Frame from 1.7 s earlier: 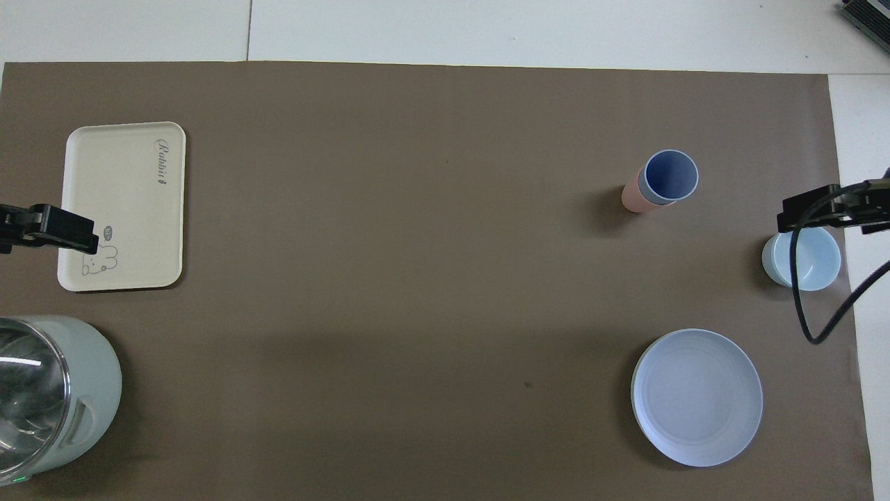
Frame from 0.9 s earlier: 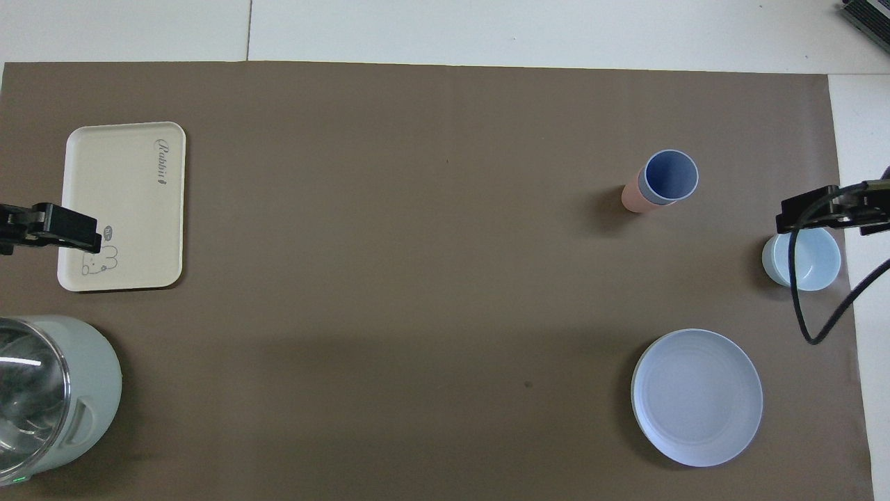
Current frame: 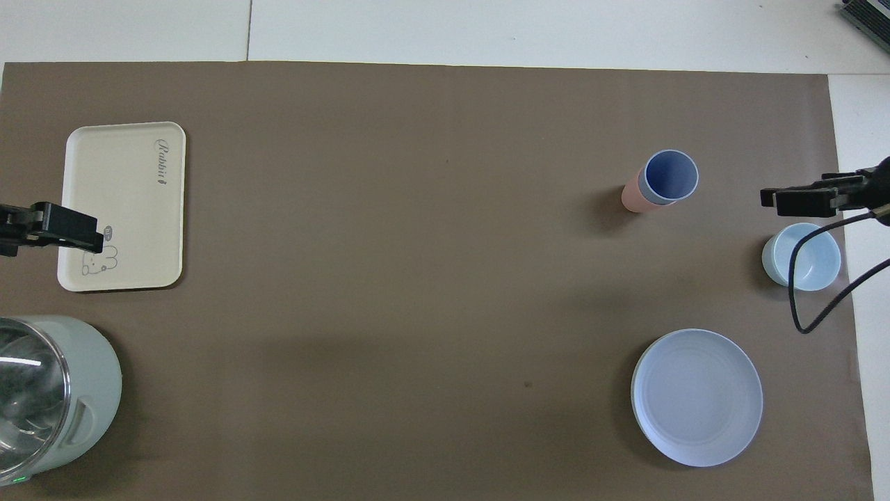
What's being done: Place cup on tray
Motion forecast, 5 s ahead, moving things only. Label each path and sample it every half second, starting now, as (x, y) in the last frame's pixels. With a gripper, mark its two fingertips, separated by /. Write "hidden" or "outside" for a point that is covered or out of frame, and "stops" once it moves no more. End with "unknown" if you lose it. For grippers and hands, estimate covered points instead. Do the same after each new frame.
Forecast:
blue ribbed cup: (662, 180) (662, 180) (662, 180) (661, 180) (661, 180) (659, 176) (654, 161) (640, 149) (603, 157) (552, 177) (519, 197)
pink cup: (652, 186) (652, 186) (652, 186) (652, 186) (651, 186) (649, 183) (647, 171) (639, 162) (610, 171) (566, 191) (535, 211)
robot's left gripper: (93, 243)/(12, 248) (97, 246)/(17, 250) (101, 247)/(22, 251) (104, 249)/(25, 253) (105, 252)/(27, 256) (103, 251)/(24, 256) (105, 252)/(27, 256) (162, 265)/(86, 265) (290, 249)/(233, 262) (431, 203)/(384, 233) (470, 155)/(429, 194)
robot's right gripper: (809, 177)/(758, 196) (774, 176)/(739, 208) (721, 174)/(691, 207) (687, 179)/(657, 212) (666, 172)/(636, 204) (661, 172)/(634, 199) (663, 152)/(633, 180) (664, 150)/(632, 184) (629, 156)/(593, 193) (572, 180)/(535, 219) (558, 192)/(522, 235)

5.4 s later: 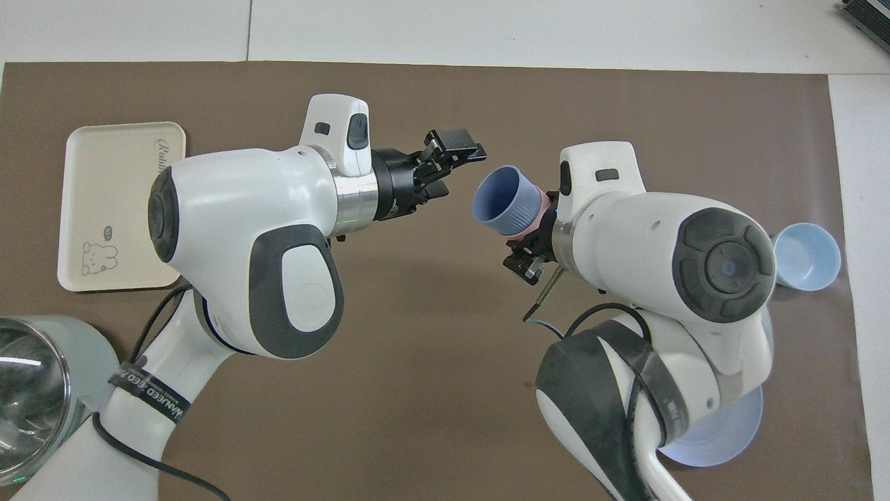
blue ribbed cup: (513, 205) (513, 205) (513, 205) (511, 201) (450, 163) (339, 122) (212, 127) (97, 163) (55, 188) (75, 186) (83, 185)
pink cup: (528, 216) (529, 216) (530, 216) (530, 216) (534, 212) (554, 193) (600, 157) (645, 158) (651, 174) (654, 179) (655, 180)
robot's left gripper: (479, 149)/(445, 184) (491, 164)/(459, 193) (497, 205)/(484, 214) (489, 206)/(485, 209) (419, 159)/(416, 162) (249, 121)/(246, 125) (133, 132)/(129, 135) (25, 176)/(20, 177) (25, 187)/(20, 188) (52, 182)/(48, 183) (60, 170)/(36, 177)
robot's right gripper: (551, 198)/(516, 241) (551, 198)/(516, 242) (552, 199)/(517, 242) (552, 198)/(517, 242) (552, 197)/(517, 241) (594, 160)/(553, 199) (643, 137)/(606, 172) (664, 148)/(633, 177) (664, 163)/(638, 192) (669, 164)/(639, 198) (684, 153)/(651, 189)

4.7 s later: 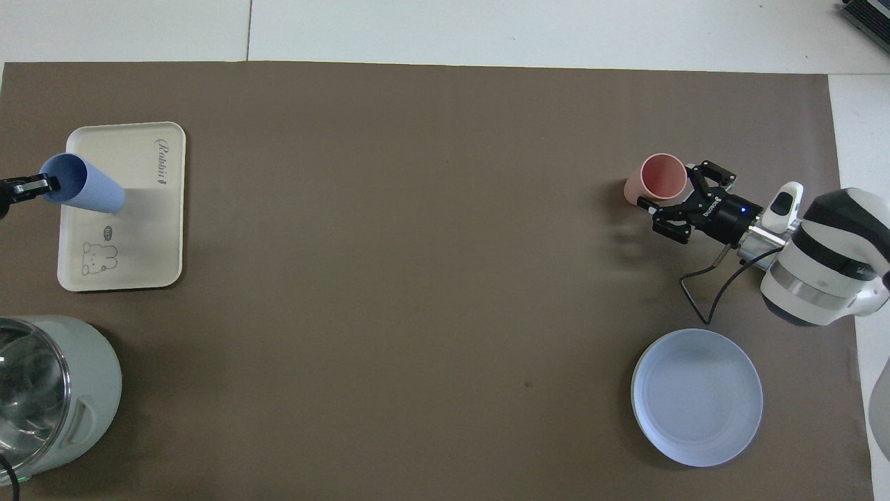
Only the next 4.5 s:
robot's left gripper: (55, 179)/(51, 180) (66, 161)/(23, 172) (88, 151)/(29, 153) (158, 181)/(93, 173) (117, 222)/(42, 214) (108, 243)/(33, 238) (92, 224)/(11, 218) (74, 213)/outside (85, 221)/(3, 215) (110, 222)/(29, 213)
robot's right gripper: (672, 162)/(642, 196) (695, 153)/(661, 189) (736, 165)/(701, 208) (746, 165)/(701, 201) (745, 184)/(689, 212) (805, 231)/(732, 237) (875, 241)/(793, 242) (885, 246)/(804, 244) (876, 245)/(795, 245) (876, 245)/(795, 245)

